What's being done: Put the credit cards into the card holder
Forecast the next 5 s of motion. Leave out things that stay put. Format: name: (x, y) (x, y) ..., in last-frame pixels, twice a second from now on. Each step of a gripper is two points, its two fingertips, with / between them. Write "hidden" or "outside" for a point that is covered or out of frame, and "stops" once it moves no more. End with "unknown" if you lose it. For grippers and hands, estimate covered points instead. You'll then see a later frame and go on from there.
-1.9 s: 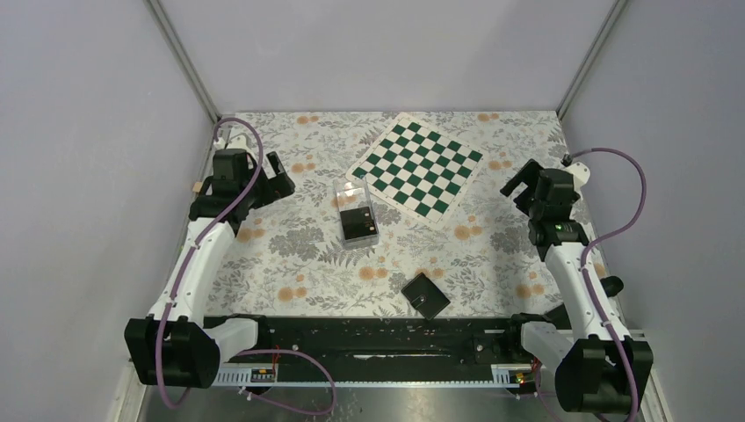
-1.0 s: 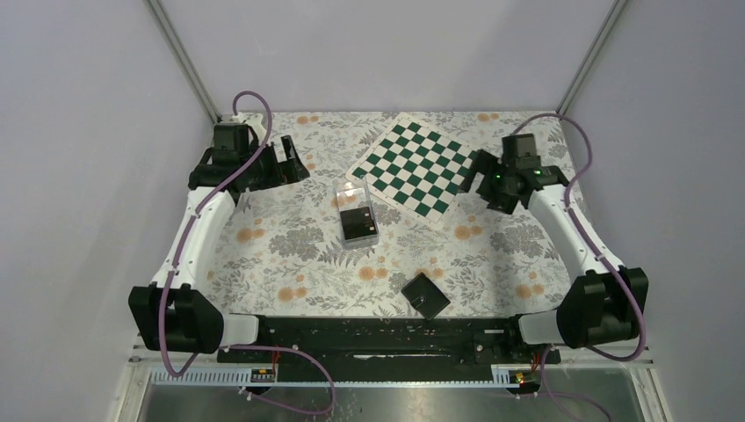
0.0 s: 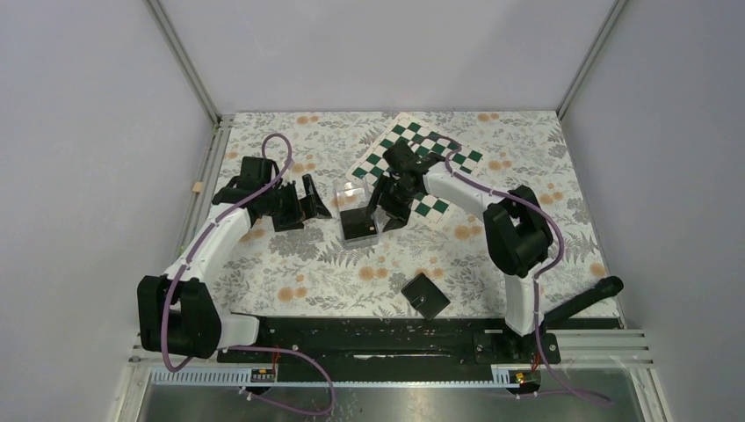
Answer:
clear plastic box with black cards: (355, 213) (355, 213) (352, 214) (350, 215) (348, 216) (344, 213) (343, 210) (341, 213) (338, 215) stops
robot's left gripper: (304, 225)/(330, 215) (304, 227)/(330, 217) (304, 227)/(330, 217) (304, 228)/(330, 219) (303, 228)/(330, 219) (304, 230)/(330, 221) (304, 232)/(331, 223) (304, 233)/(331, 224) (304, 233)/(331, 225) stops
robot's right gripper: (365, 220)/(383, 230) (368, 236)/(379, 240) (369, 236)/(375, 239) (360, 234)/(376, 241) (366, 236)/(372, 239) (366, 229)/(372, 231) (360, 219)/(381, 221) (360, 225)/(377, 230) (360, 224)/(364, 226) (367, 217)/(367, 217) (365, 211)/(386, 213)

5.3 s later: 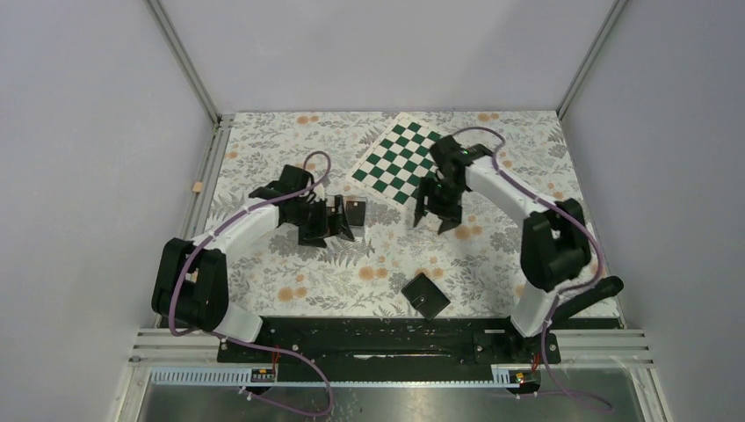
black card holder with blue sleeves: (425, 296) (425, 296) (427, 296) (424, 294) (422, 294) (420, 290) (411, 261) (402, 233) (398, 222) (395, 213) (395, 213)
robot's left gripper: (327, 245)/(354, 239) (382, 287)/(406, 285) (406, 300)/(426, 294) (399, 258)/(418, 251) (389, 286)/(410, 281) (408, 282)/(423, 276) (402, 265)/(420, 257) (381, 232)/(405, 223) (384, 226)/(399, 216) (391, 216)/(393, 215) (387, 220)/(390, 217)
robot's right gripper: (414, 227)/(437, 233) (434, 280)/(457, 287) (427, 282)/(448, 289) (415, 268)/(434, 278) (424, 282)/(444, 291) (421, 287)/(435, 295) (416, 275)/(416, 275) (408, 240)/(408, 240) (404, 223)/(404, 223) (398, 207)/(407, 217) (396, 205)/(396, 205)

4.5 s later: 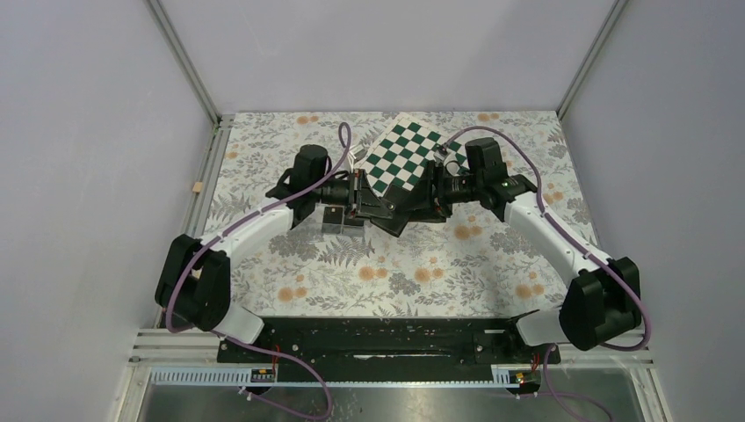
black card holder with blue sleeves: (395, 213) (395, 213) (396, 212) (391, 230) (390, 241) (391, 244) stops
robot's left gripper: (391, 216)/(393, 215) (387, 220)/(391, 216) (365, 210)/(385, 211) (367, 231)/(385, 237) (365, 230)/(377, 234) (370, 227)/(389, 233) (377, 235)/(392, 241) (382, 235)/(387, 237) (354, 237)/(365, 239) (359, 229)/(376, 229) (370, 242)/(379, 243)
robot's right gripper: (398, 207)/(407, 217) (396, 204)/(396, 204) (401, 206)/(401, 206) (393, 230)/(393, 230) (394, 233)/(394, 233) (396, 237)/(396, 237) (396, 237)/(396, 237) (397, 235)/(397, 235) (396, 238)/(396, 238) stops

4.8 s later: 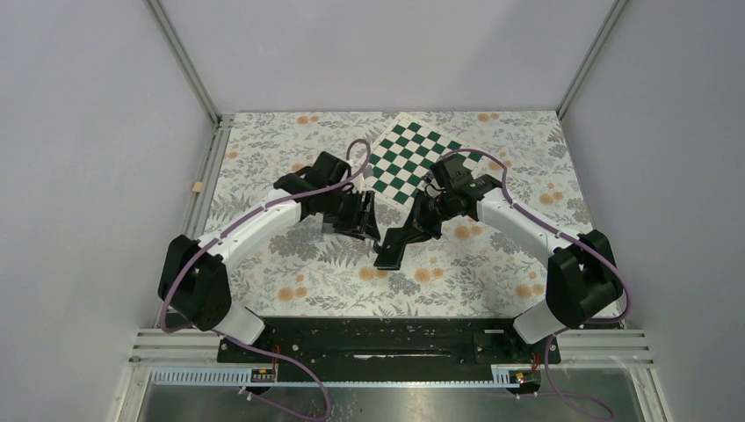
black card holder with blue sleeves: (392, 248) (391, 247) (390, 247) (388, 246) (383, 243) (362, 222) (374, 221) (387, 222) stops
robot's left gripper: (366, 237)/(380, 238) (371, 245)/(378, 245) (375, 245)/(376, 245) (369, 242)/(376, 242) (369, 244)/(370, 244) (354, 192)/(355, 192) (358, 181)/(359, 182) (369, 195)/(370, 196) (373, 197)/(373, 198) (342, 182)/(369, 195) (340, 225)/(362, 229)
robot's right gripper: (397, 242)/(397, 242) (397, 242)/(397, 242) (396, 241)/(396, 241) (394, 239)/(394, 239) (394, 238)/(395, 239) (393, 208)/(416, 215) (392, 200)/(413, 197) (372, 215)/(392, 207) (376, 217)/(385, 212) (380, 213)/(380, 213) (396, 209)/(396, 209)

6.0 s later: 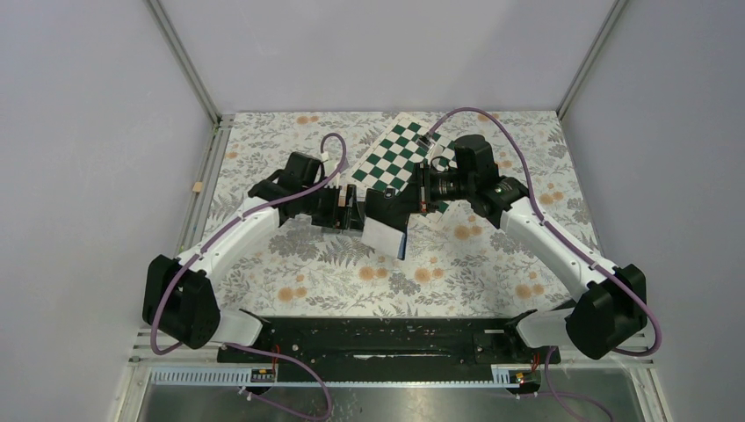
black card holder with blue sleeves: (385, 223) (386, 223) (385, 223) (383, 226) (380, 217) (378, 213) (376, 217) (365, 239) (363, 253) (367, 254) (370, 253)
robot's left gripper: (343, 225)/(364, 228) (351, 227)/(367, 229) (356, 220)/(371, 223) (364, 213)/(377, 214) (373, 217)/(378, 218) (374, 208)/(375, 208) (371, 210)/(372, 209) (354, 239)/(355, 238) (353, 248)/(354, 248) (359, 246)/(361, 246) (361, 246)/(362, 245)
robot's right gripper: (388, 210)/(388, 210) (388, 211)/(388, 211) (388, 212)/(388, 212) (384, 216)/(384, 216) (379, 200)/(379, 200) (382, 201)/(382, 201) (394, 202)/(411, 207) (389, 229)/(417, 225) (371, 240)/(380, 236) (338, 253)/(338, 253) (373, 239)/(373, 239)

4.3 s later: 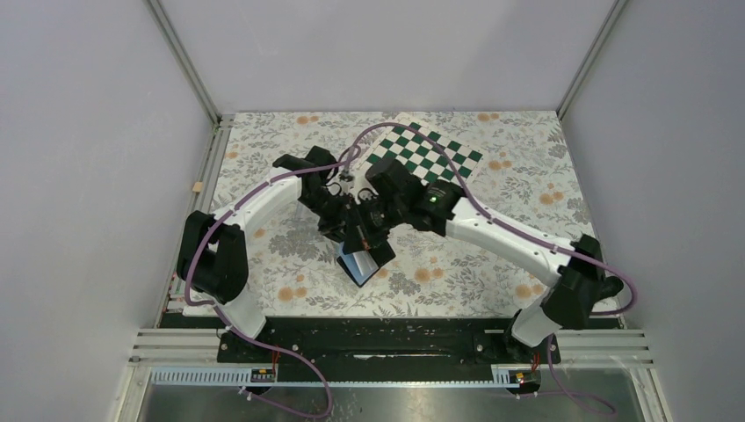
black card holder with blue sleeves: (365, 255) (369, 253) (372, 252) (370, 256) (371, 259) (372, 260) (374, 260) (376, 249) (378, 237) (381, 228) (382, 228)
robot's left gripper: (357, 248)/(358, 247) (360, 246)/(362, 245) (360, 248)/(361, 248) (358, 254)/(360, 253) (359, 256)/(360, 256) (361, 255)/(363, 254) (362, 256)/(363, 255) (358, 255)/(366, 253) (361, 254)/(371, 250) (359, 250)/(370, 245) (329, 222)/(354, 218)
robot's right gripper: (344, 250)/(344, 250) (356, 245)/(356, 245) (396, 225)/(397, 224) (380, 241)/(398, 235) (345, 257)/(372, 235) (364, 255)/(391, 232) (377, 262)/(404, 248) (379, 257)/(379, 257) (379, 239)/(379, 239) stops

